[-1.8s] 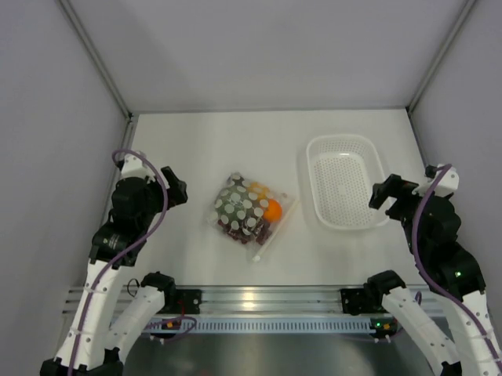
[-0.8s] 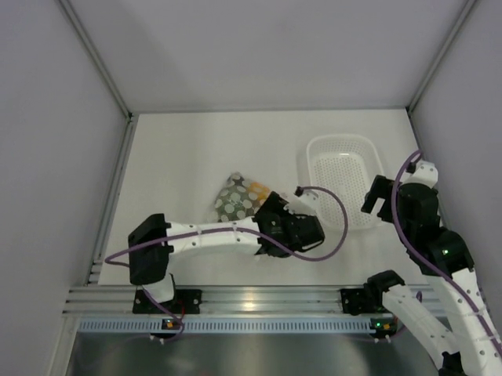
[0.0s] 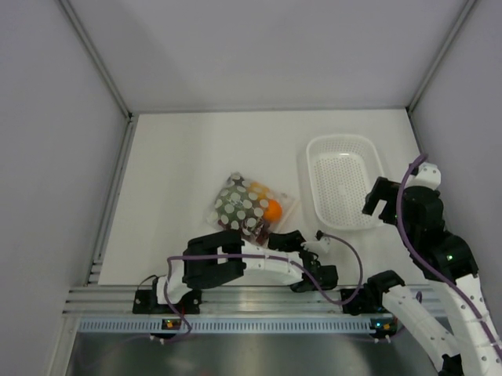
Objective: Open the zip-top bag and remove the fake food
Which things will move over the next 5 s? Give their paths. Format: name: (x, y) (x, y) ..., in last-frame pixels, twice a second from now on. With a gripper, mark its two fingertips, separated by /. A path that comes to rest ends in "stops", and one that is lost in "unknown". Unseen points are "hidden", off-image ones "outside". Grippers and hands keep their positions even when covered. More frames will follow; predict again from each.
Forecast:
polka-dot zip-top bag: (252, 214) (246, 209) (244, 202) (255, 175) (233, 200) (228, 198) (230, 192) stops
fake orange: (271, 210) (266, 207) (261, 200) hidden hidden (222, 170) stops
fake red grapes: (249, 230) (245, 225) (245, 217) (266, 194) (247, 209) (245, 207) (248, 202) stops
fake green melon: (237, 206) (232, 203) (227, 198) hidden (220, 222) (229, 212) (236, 206) stops
fake yellow lemon: (258, 192) (253, 189) (246, 184) hidden hidden hidden hidden hidden hidden hidden hidden
fake dark plum: (236, 183) (230, 180) (223, 178) hidden hidden hidden hidden hidden hidden hidden hidden
robot's left gripper: (271, 233)/(279, 243) (268, 228)/(269, 229) (265, 218)/(265, 218) (252, 163)/(252, 163) (231, 172)/(231, 172) (227, 176)/(227, 176) (231, 177)/(231, 177) (232, 175)/(232, 175) stops
robot's right gripper: (368, 195)/(402, 203) (364, 197)/(397, 203) (362, 194)/(394, 200) (331, 198)/(358, 190) (288, 218)/(304, 197) (267, 214)/(282, 196) (253, 213)/(267, 196) (251, 211)/(263, 199) (247, 201)/(257, 192) (246, 203)/(255, 194) (251, 198)/(252, 197)

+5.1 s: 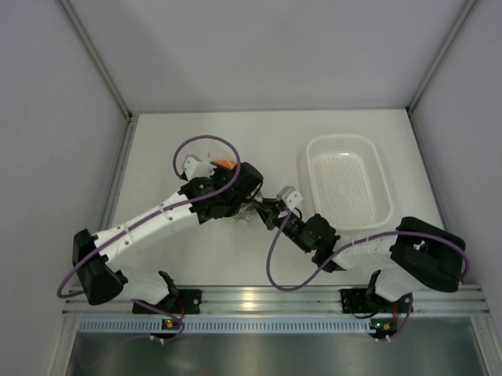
polka-dot zip-top bag: (233, 191) (248, 198) (252, 205) (253, 207) (254, 213) (257, 218) (260, 219) (260, 219) (260, 219) (261, 220) (264, 220)
fake orange: (225, 171) (235, 181) (237, 193) (238, 199) (239, 204) (241, 208) (243, 210) (244, 211) (244, 211) (246, 211) (249, 209)
fake red grapes: (251, 199) (260, 196) (264, 203) (266, 205) (266, 206) (268, 209) (271, 211) (272, 213) (273, 213) (275, 213) (278, 211)
fake green melon: (238, 204) (251, 205) (257, 210) (259, 211) (258, 218) (261, 224) (264, 225) (264, 226) stops
fake yellow lemon: hidden (225, 182) (227, 193) (229, 199) (229, 207) (231, 211) (234, 213) (235, 214) (235, 214) (236, 215) (240, 213)
robot's left gripper: (234, 176)/(237, 171) (242, 153)/(268, 145) (273, 176)/(277, 202) (276, 200)/(276, 201) (277, 197)/(277, 197) (278, 199)/(278, 199) (278, 200)/(278, 200) (286, 184)/(284, 199) (296, 195)/(294, 205) (295, 198)/(294, 201) (293, 199)/(292, 201)
robot's right gripper: (252, 198)/(253, 197) (270, 194)/(271, 193) (276, 204)/(277, 202) (278, 204)/(278, 202) (277, 203)/(281, 194) (277, 202)/(279, 196) (279, 200)/(279, 200) (280, 203)/(280, 203) (281, 204)/(281, 203) (283, 204)/(283, 204) (287, 202)/(287, 201)

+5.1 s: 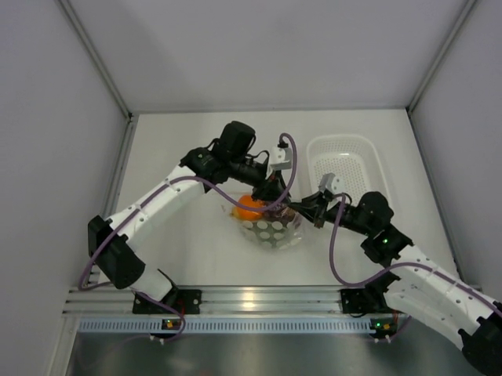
polka-dot zip-top bag: (265, 219) (274, 215) (275, 216) (272, 219) (270, 223) (267, 225) (265, 228) (262, 225) (240, 210) (231, 204) (231, 209)
fake orange: (249, 208) (260, 201) (262, 204) (260, 207) (257, 213) (255, 216) (253, 219) (251, 217) (237, 216) (236, 209) (239, 214)
fake red grapes: (278, 211) (289, 206) (291, 207) (289, 210) (286, 214) (284, 217) (282, 220) (278, 216) (252, 196) (237, 186) (235, 189)
fake green melon: (268, 227) (276, 226) (277, 226) (274, 229) (272, 231) (271, 233) (269, 234) (265, 233) (242, 217) (228, 209) (228, 212)
fake yellow lemon: (241, 212) (251, 208) (249, 212) (247, 217) (245, 219) (243, 221) (241, 223) (238, 222) (225, 228) (223, 230) (222, 232)
fake dark plum: hidden hidden (254, 230) (252, 234) (250, 234) hidden hidden hidden (221, 235) (218, 238) (217, 240)
robot's left gripper: (290, 198)/(290, 200) (264, 184)/(264, 186) (243, 186)/(244, 187) (226, 190)/(227, 191) (229, 175)/(242, 192) (263, 189)/(267, 202) (262, 196)/(266, 208) (264, 202)/(264, 202) (230, 180)/(230, 180) (227, 184)/(227, 184) (222, 184)/(222, 184)
robot's right gripper: (289, 202)/(289, 201) (303, 197)/(303, 197) (310, 198)/(311, 197) (310, 197)/(311, 197) (298, 210)/(299, 210) (297, 213)/(297, 213) (297, 213)/(297, 213) (296, 213)/(296, 212) (282, 183)/(286, 179) (252, 188)/(261, 180) (231, 197)/(241, 194)

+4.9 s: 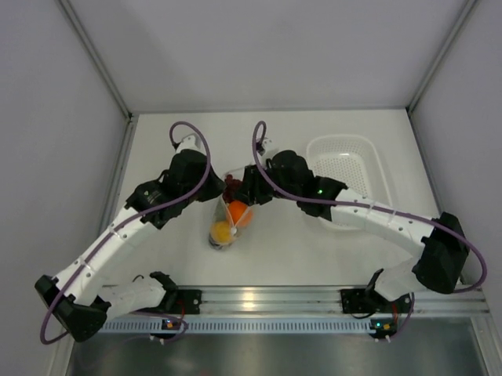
polka-dot zip-top bag: (231, 209) (228, 211) (223, 212) (223, 211) (224, 210) (225, 209) (228, 212) (228, 212) (225, 215) (227, 217) (221, 220)
fake orange: (239, 214) (240, 216) (237, 219) (239, 214) (254, 193) (335, 164) (334, 175) hidden (333, 173) (331, 173) (326, 174)
fake red grapes: (235, 189) (236, 193) (235, 196) (237, 195) (234, 193) (234, 194) (236, 196) (237, 197) stops
fake green melon: (228, 211) (226, 213) (223, 214) (224, 214) (224, 214) (222, 213) (223, 217) (224, 217) (221, 218) (220, 220) (209, 223)
fake yellow lemon: (222, 232) (220, 232) (213, 230) (212, 230) (210, 229) (210, 229) (219, 235) (220, 236) (218, 236) (228, 237) (223, 239)
fake dark plum: (217, 240) (213, 239) (205, 233) (203, 232) (202, 232) (202, 233) (207, 243) (207, 244) (204, 242) (213, 247) (204, 251)
robot's left gripper: (223, 184)/(223, 184) (218, 186)/(218, 186) (213, 191)/(213, 191) (214, 191)/(214, 191) (215, 190)/(215, 190) (218, 185)/(218, 185) (220, 185)/(220, 185) (221, 185)/(221, 185) (225, 188)/(225, 188) stops
robot's right gripper: (233, 196)/(242, 192) (230, 215)/(252, 206) (230, 225)/(247, 220) (232, 220)/(249, 213) (250, 190)/(267, 184) (331, 167)/(349, 171) (323, 171)/(349, 175) (271, 183)/(280, 176) (237, 201)/(246, 189) (231, 204)/(250, 184) (229, 208)/(234, 201)

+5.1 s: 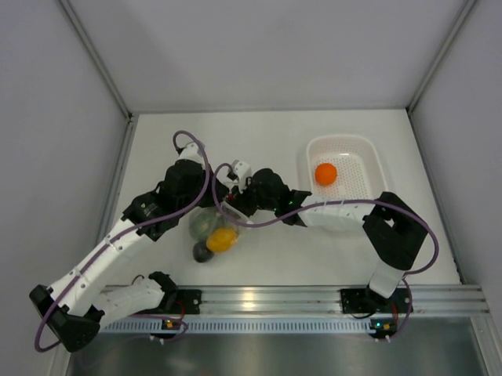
polka-dot zip-top bag: (220, 221) (223, 218) (223, 217) (226, 214) (228, 212) (233, 208) (242, 204) (246, 204) (246, 205) (244, 207) (241, 208)
fake red grapes: (236, 201) (237, 201) (240, 199) (251, 186) (297, 156) (349, 152) (353, 173) hidden (351, 179) stops
fake green melon: (208, 224) (212, 222) (215, 220) (216, 219) (216, 219) (223, 212) (236, 207) (242, 206) (245, 206) stops
fake yellow lemon: (222, 240) (221, 239) (219, 239) (222, 239) (222, 239) (227, 234) (232, 230) stops
fake dark plum: (202, 251) (205, 249) (204, 246) (207, 246) (207, 246) (214, 242) (222, 236) (224, 234) (226, 234) (226, 233) (222, 231)
robot's left gripper: (227, 189)/(227, 189) (225, 189)/(225, 189) (225, 188)/(225, 188) (224, 187)/(224, 187) (224, 187)/(224, 187) (226, 185)/(226, 185) (230, 180)/(230, 180) (234, 179)/(234, 179) (238, 179)/(238, 179) stops
robot's right gripper: (231, 205)/(232, 204) (233, 200)/(234, 199) (237, 196)/(238, 195) (249, 184)/(250, 183) (298, 147)/(299, 146) (362, 135)/(363, 135) (345, 157)/(365, 159) (281, 157)/(299, 151) (244, 194)/(252, 187) (252, 213)/(259, 205) (256, 213)/(256, 212)

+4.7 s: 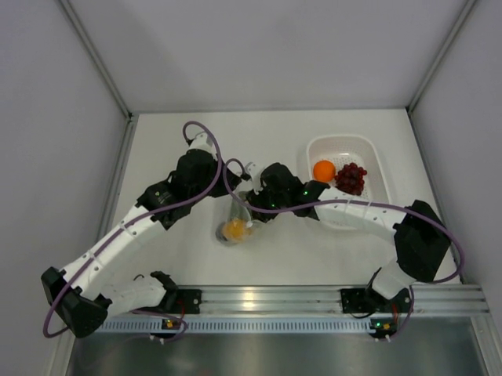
polka-dot zip-top bag: (243, 208) (240, 207) (239, 203) (237, 201) (237, 199) (246, 196) (250, 194) (249, 194) (246, 196) (244, 199) (245, 201)
fake green melon: (249, 208) (248, 204) (255, 197) (295, 186) (338, 180) (334, 197) (334, 193) hidden (341, 194) stops
fake yellow lemon: (236, 230) (235, 230) (231, 209) (228, 200) (228, 199) (242, 203) (248, 203) (250, 202) (245, 203) (237, 205) (232, 205)
fake dark plum: (225, 233) (221, 230) (216, 217) (211, 214) (211, 218) (227, 223) (234, 223) (237, 222) (232, 222) (225, 224) (225, 225)
robot's right gripper: (253, 216)/(258, 211) (254, 206)/(254, 206) (258, 191)/(259, 191) (287, 181)/(288, 180) (350, 182)/(351, 182) (341, 199)/(342, 199) (334, 186)/(351, 185) (268, 185)/(277, 181) (248, 187)/(257, 186) (237, 192)/(246, 192) (234, 204)/(249, 206)

